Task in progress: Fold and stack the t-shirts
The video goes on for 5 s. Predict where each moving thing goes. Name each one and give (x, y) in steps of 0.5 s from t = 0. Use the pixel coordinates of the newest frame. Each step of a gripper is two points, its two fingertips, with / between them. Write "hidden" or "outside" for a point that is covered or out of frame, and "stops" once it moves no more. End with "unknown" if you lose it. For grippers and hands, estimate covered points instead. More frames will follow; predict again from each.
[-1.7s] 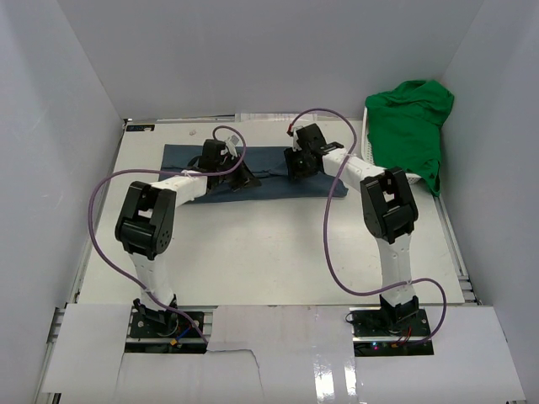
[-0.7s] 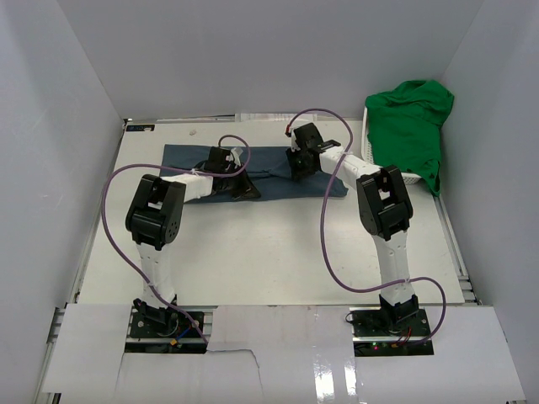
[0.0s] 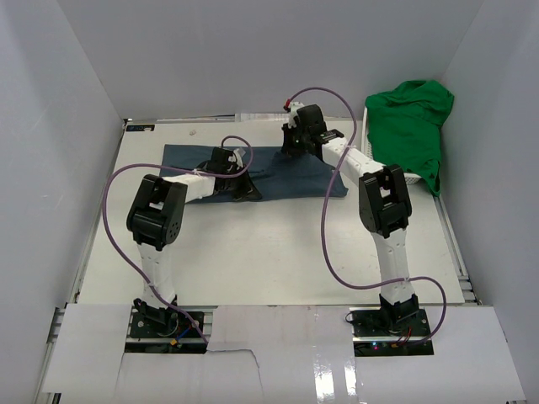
robot's left gripper: (261, 196)/(261, 196) (263, 199)/(263, 199) (250, 166)/(250, 166) (206, 143)/(206, 143) (195, 144)/(195, 144) (195, 152)/(195, 152) (193, 159)/(193, 159) (191, 145)/(191, 145) (190, 149)/(190, 149) (191, 158)/(191, 158) (188, 165)/(188, 165)
robot's right gripper: (283, 150)/(283, 150) (274, 141)/(292, 139) (293, 159)/(315, 157) (312, 189)/(312, 189) (313, 194)/(313, 194) (313, 200)/(313, 200) (313, 200)/(313, 200) (313, 193)/(313, 193) (312, 195)/(312, 195) (311, 195)/(311, 195) (313, 187)/(313, 187)

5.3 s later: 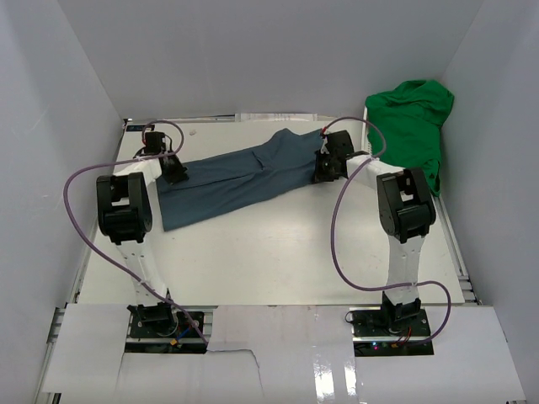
slate blue t-shirt: (247, 178) (238, 190) (241, 194) (243, 193) (243, 193) (243, 193) (243, 193) (243, 193) (247, 193) (254, 197) (263, 205)
robot's left gripper: (187, 178)/(187, 178) (193, 207)/(193, 207) (206, 225)/(206, 225) (208, 233)/(208, 233) (171, 197)/(171, 197) (172, 214)/(172, 214) (174, 218)/(174, 218) (177, 224)/(177, 224) (185, 226)/(185, 226) (211, 248)/(211, 248) (223, 268)/(223, 268)
robot's right gripper: (314, 180)/(314, 180) (310, 164)/(310, 164) (308, 154)/(308, 154) (305, 151)/(305, 151) (305, 151)/(305, 151) (306, 152)/(306, 152) (306, 152)/(306, 152) (306, 151)/(306, 151) (306, 149)/(306, 149) stops

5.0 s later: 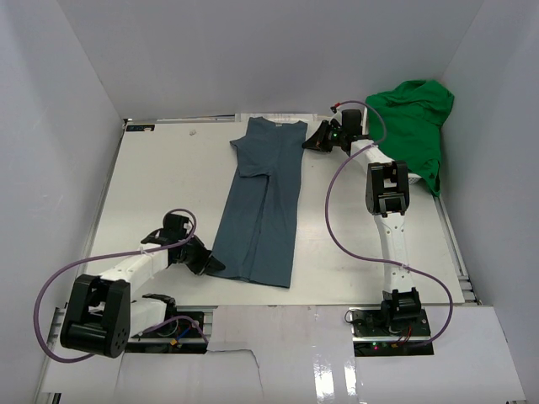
robot's left gripper: (223, 268)/(223, 268) (233, 279)/(233, 279) (238, 282)/(238, 282) (243, 247)/(243, 247) (225, 215)/(225, 215) (218, 244)/(228, 238) (217, 273)/(229, 264) (219, 281)/(229, 271) (217, 281)/(225, 271) (217, 282)/(226, 273) (219, 284)/(224, 279)
robot's right gripper: (303, 145)/(303, 145) (303, 145)/(303, 145) (297, 146)/(297, 146) (299, 142)/(302, 144) (307, 159)/(317, 162) (305, 256)/(321, 258) (300, 286)/(313, 290) (295, 288)/(304, 292) (301, 289)/(302, 289) stops

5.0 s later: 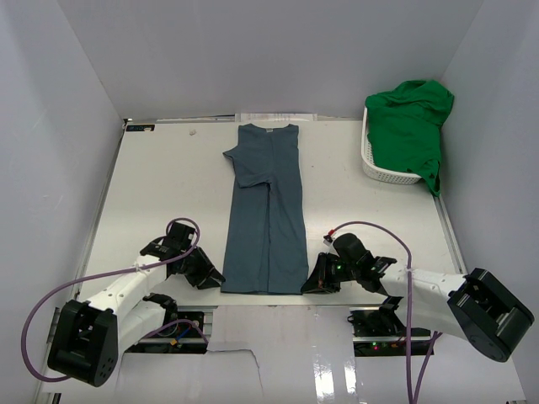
slate blue t-shirt: (267, 212) (267, 212) (267, 212) (267, 212) (267, 212) (267, 209) (266, 202) (266, 194) (265, 187) (266, 184) (266, 181)
robot's left gripper: (219, 284)/(224, 279) (219, 290)/(226, 284) (228, 290)/(228, 290) (229, 289)/(229, 289) (231, 281)/(231, 281) (234, 269)/(234, 269) (229, 255)/(229, 255) (233, 230)/(233, 230) (234, 207)/(234, 207) (235, 196)/(235, 196) (234, 184)/(234, 184)
robot's right gripper: (302, 290)/(302, 290) (301, 290)/(301, 290) (300, 290)/(300, 290) (299, 290)/(299, 290) (297, 285)/(297, 285) (293, 278)/(293, 278) (294, 263)/(294, 263) (293, 246)/(293, 246) (294, 223)/(294, 223) (298, 204)/(298, 204) (297, 195)/(297, 195)

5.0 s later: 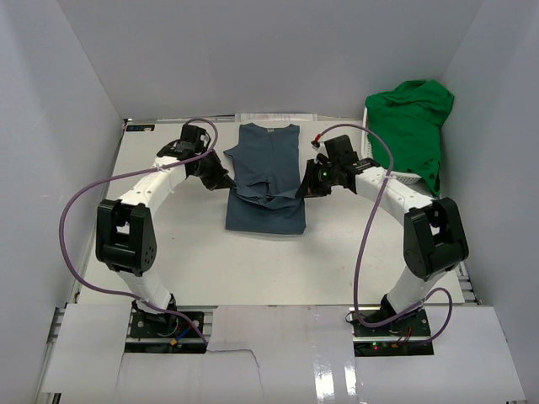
robot's left gripper: (234, 185)/(234, 185) (235, 181)/(235, 181) (237, 175)/(237, 175) (238, 174)/(238, 174) (238, 176)/(238, 176) (236, 175)/(236, 175) (231, 181)/(238, 175) (224, 171)/(239, 158) (242, 175)/(242, 175) (262, 198)/(262, 198) (264, 215)/(264, 215)
robot's right gripper: (297, 195)/(297, 195) (296, 187)/(296, 187) (295, 183)/(295, 183) (295, 180)/(295, 180) (292, 174)/(292, 174) (291, 173)/(291, 173) (290, 174)/(292, 174) (286, 164)/(301, 167) (277, 183)/(277, 183) (260, 196)/(260, 196) (259, 197)/(259, 197)

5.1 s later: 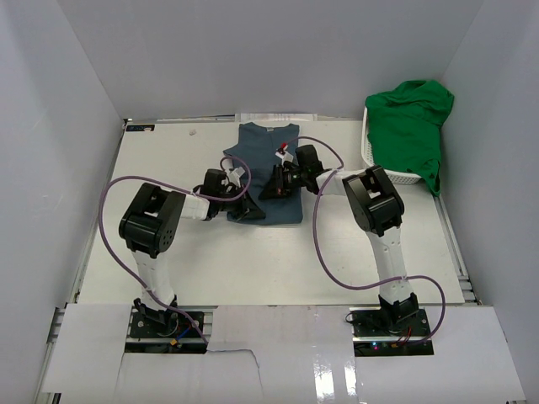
robot's left gripper: (265, 215)/(265, 215) (265, 216)/(265, 216) (266, 217)/(266, 217) (268, 202)/(269, 201) (235, 179)/(236, 178) (239, 188)/(240, 187) (238, 179)/(239, 179) (239, 181)/(240, 180) (241, 180)/(241, 179) (237, 167)/(242, 165) (225, 209)/(240, 199)
robot's right gripper: (259, 196)/(259, 196) (259, 181)/(259, 181) (264, 154)/(264, 154) (272, 142)/(272, 142) (280, 187)/(280, 187) (277, 176)/(277, 176) (284, 178)/(284, 178) (289, 178)/(289, 178) (299, 178)/(299, 178) (297, 169)/(308, 171) (307, 223)/(323, 229)

